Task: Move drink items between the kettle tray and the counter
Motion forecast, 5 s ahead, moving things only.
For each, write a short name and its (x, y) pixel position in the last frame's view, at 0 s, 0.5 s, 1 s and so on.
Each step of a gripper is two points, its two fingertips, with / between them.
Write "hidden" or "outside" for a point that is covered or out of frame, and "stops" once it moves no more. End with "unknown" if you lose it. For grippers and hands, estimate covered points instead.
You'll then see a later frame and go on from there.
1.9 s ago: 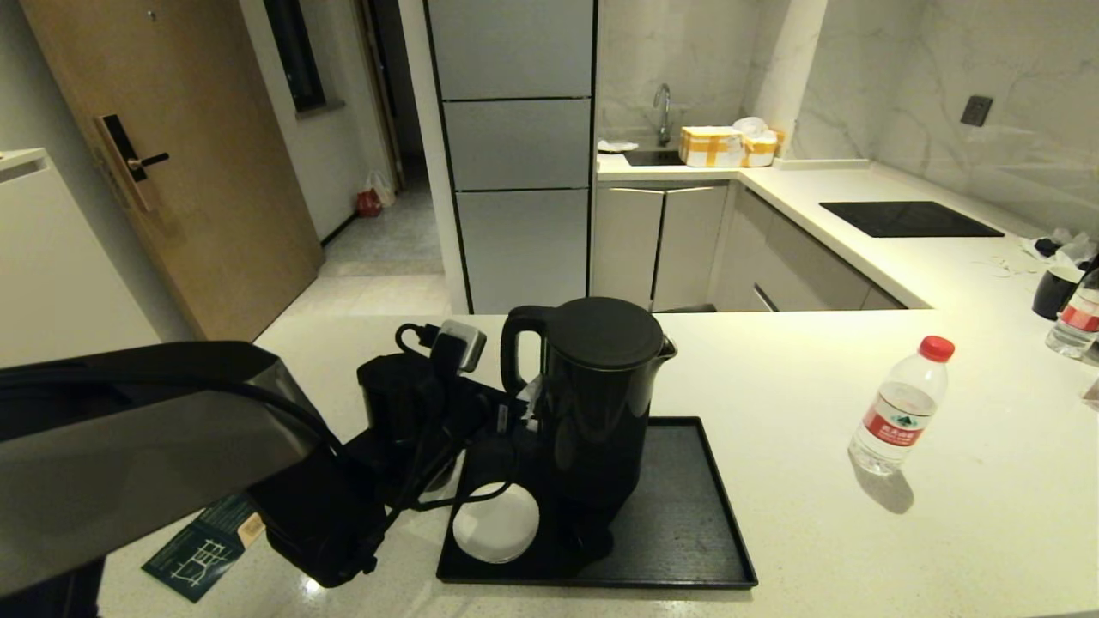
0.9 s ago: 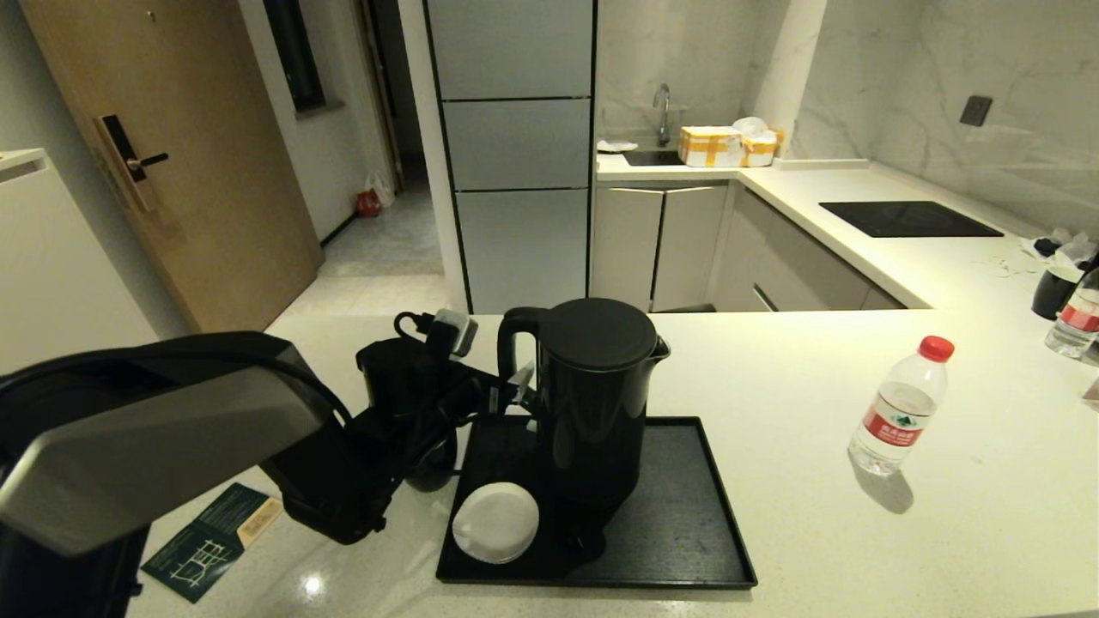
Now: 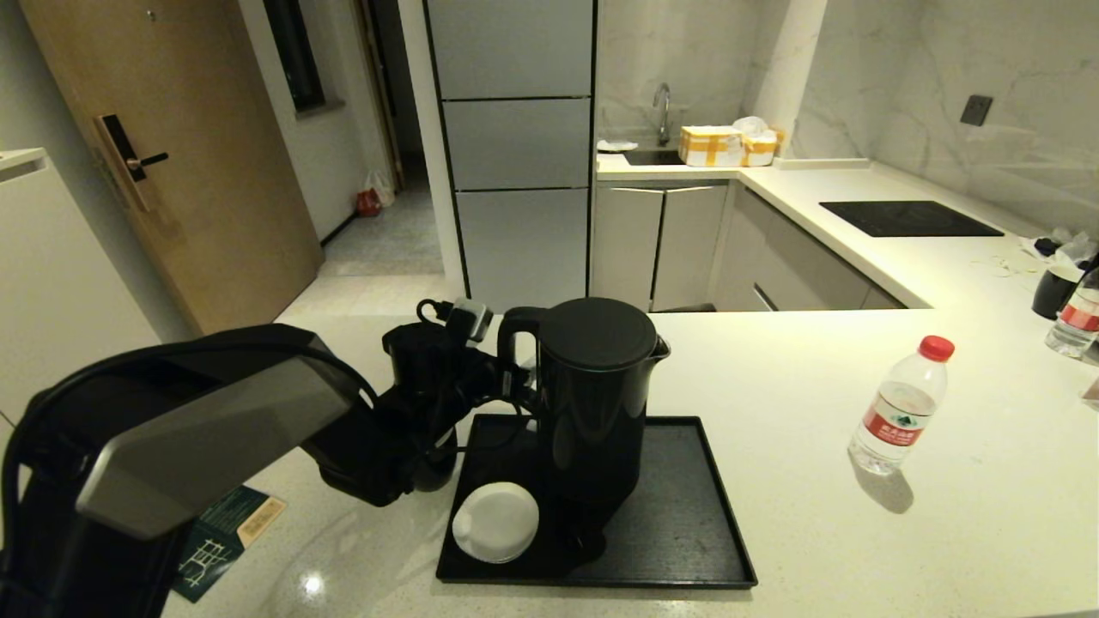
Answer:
black electric kettle: (587, 398) (587, 398) (581, 397) (587, 389) (588, 374) (545, 328) (445, 253) (318, 249) (228, 258) (234, 306) (234, 345)
robot's left gripper: (478, 336)/(539, 356) (488, 336)/(531, 350) (505, 336)/(519, 340) (519, 324)/(533, 327) (518, 306)/(534, 309) (465, 253)/(482, 256) (345, 188)/(366, 189) (208, 185)/(232, 182) (117, 238)/(141, 233) (126, 286)/(150, 280) (134, 320)/(157, 316)

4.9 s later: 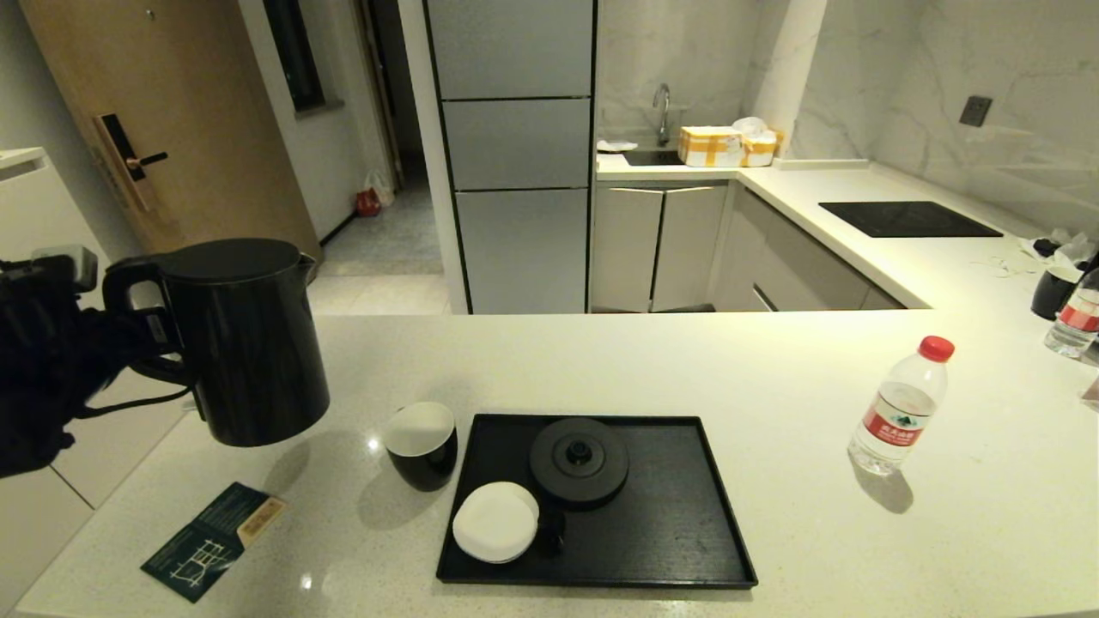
black electric kettle: (234, 340) (237, 379) (246, 381) (246, 379) (252, 379) stops
robot's left gripper: (134, 315)/(158, 311) (138, 363)/(160, 358) (157, 392)/(177, 387) (140, 399)/(195, 386) (136, 408)/(209, 392) (113, 408)/(196, 389) (75, 422)/(168, 399) (51, 403)/(122, 386) (56, 248)/(59, 246) outside outside

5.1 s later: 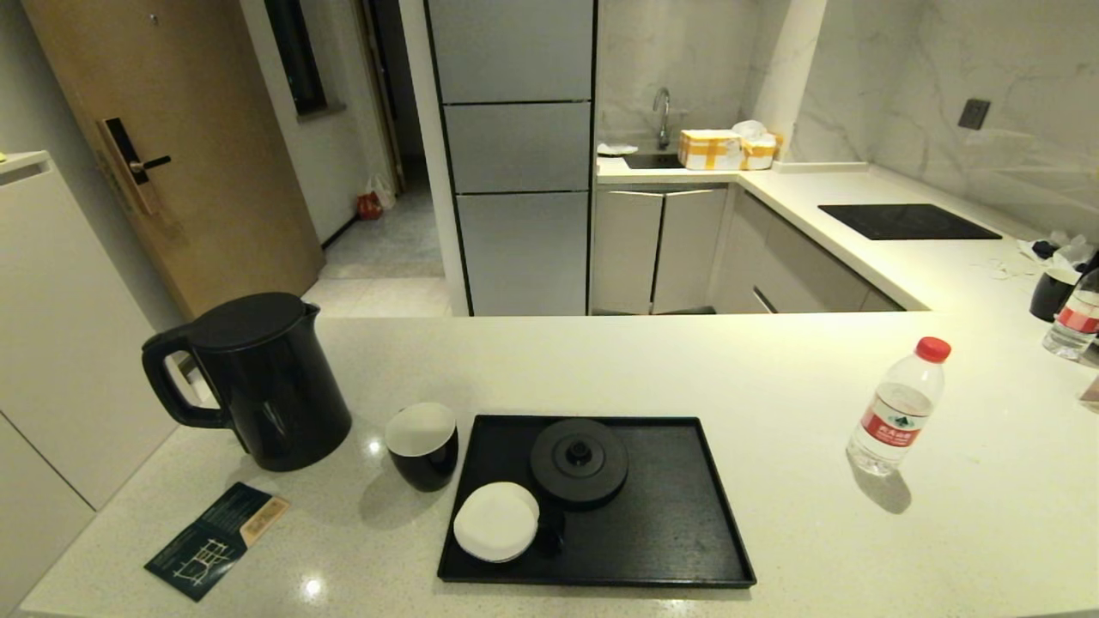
robot's right gripper: outside outside outside outside outside outside outside outside (997, 502)/(1000, 503) (943, 457)/(986, 466) (882, 433)/(952, 443)

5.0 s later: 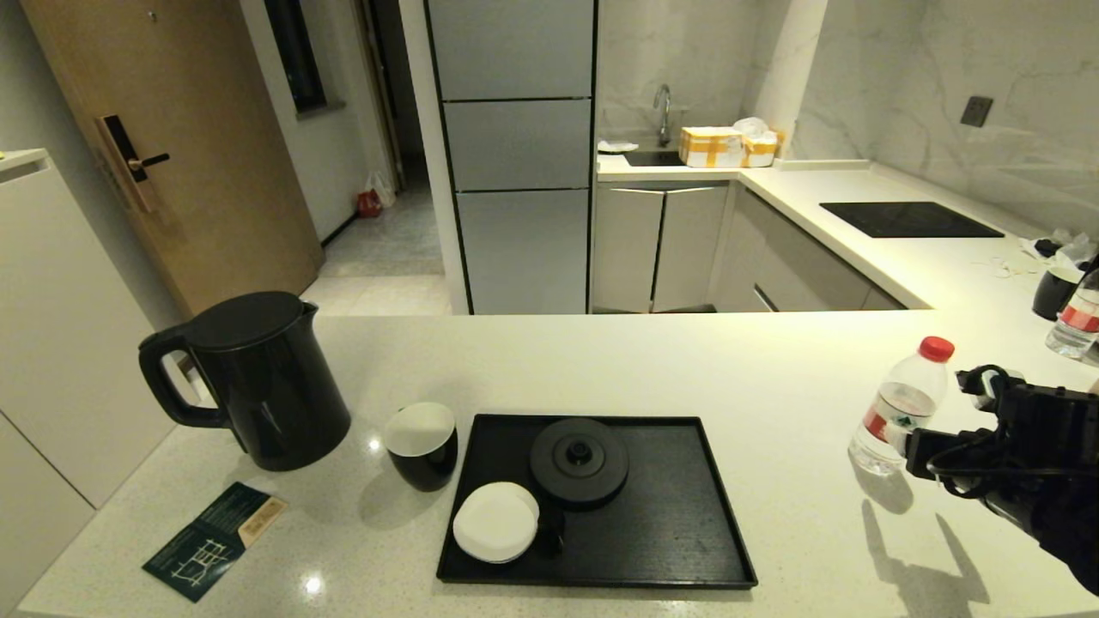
red-capped water bottle: (900, 409) (899, 405) (898, 401) (884, 392) (859, 379) (828, 372) (768, 387) (712, 403) (704, 416) (696, 430) (695, 431)
robot's right gripper: (882, 433)/(952, 443) (864, 416)/(941, 427) (847, 399)/(924, 409) (853, 391)/(918, 399) (869, 391)/(908, 396) (765, 374)/(804, 371) (687, 379)/(726, 374) (676, 405)/(713, 400) (663, 447)/(698, 440) (655, 451)/(714, 440) (667, 445)/(738, 429)

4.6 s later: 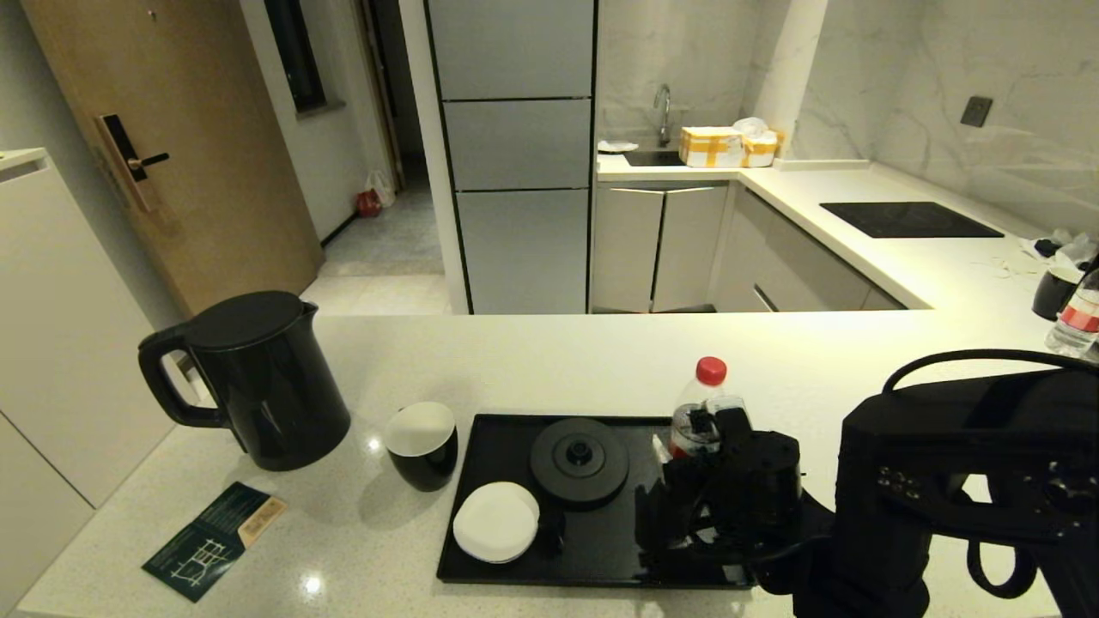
robot's right gripper: (655, 448)/(716, 437) (677, 435)/(751, 419) (815, 342)/(887, 336) outside outside outside outside outside stops

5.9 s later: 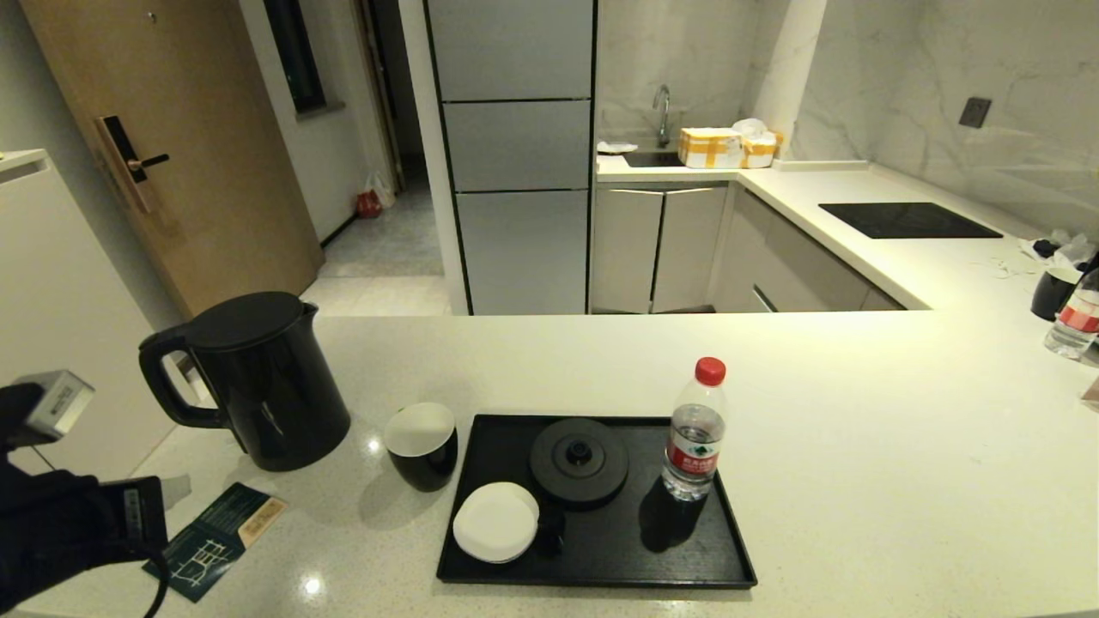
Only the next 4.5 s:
robot's left gripper: (176, 487)/(180, 486) (99, 492)/(105, 490) (39, 483)/(110, 459) (47, 431)/(142, 410) (92, 417)/(185, 406) (106, 418)/(199, 409) (118, 405)/(207, 397) (130, 395)/(216, 387) (145, 392)/(213, 386) (174, 392)/(197, 390)

